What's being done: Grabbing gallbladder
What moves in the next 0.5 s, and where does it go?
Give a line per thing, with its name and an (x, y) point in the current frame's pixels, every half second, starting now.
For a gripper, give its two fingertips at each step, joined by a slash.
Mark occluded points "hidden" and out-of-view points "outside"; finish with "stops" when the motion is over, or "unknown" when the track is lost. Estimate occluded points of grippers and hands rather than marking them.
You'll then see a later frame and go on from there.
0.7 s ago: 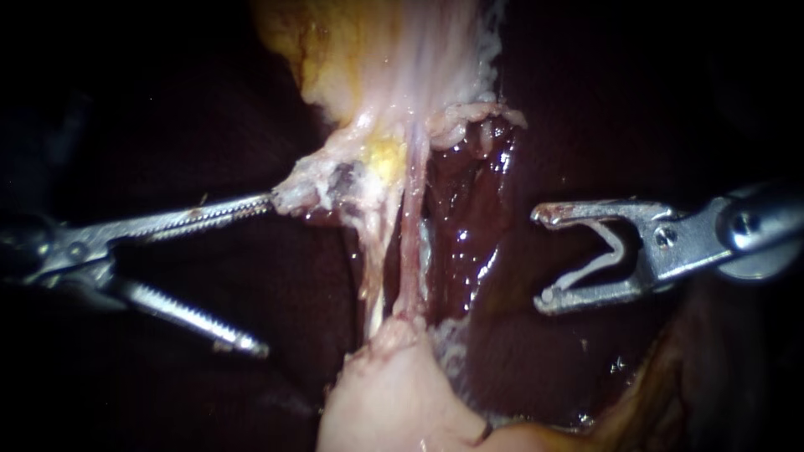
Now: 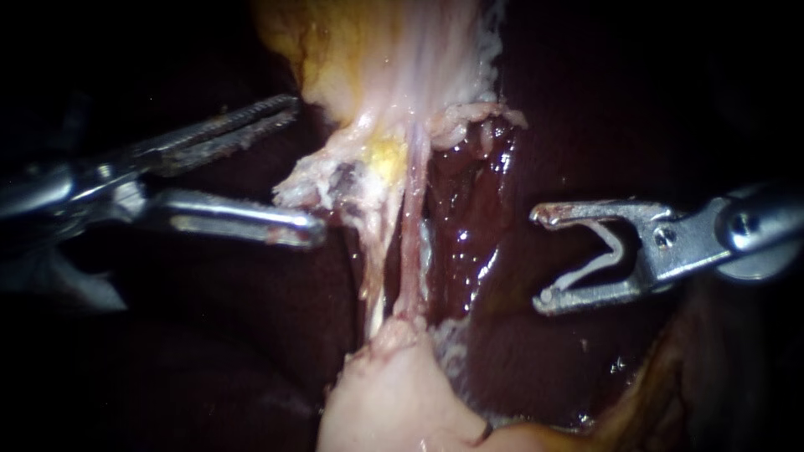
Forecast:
left gripper: (297, 105)/(323, 232) (341, 156)/(346, 194)

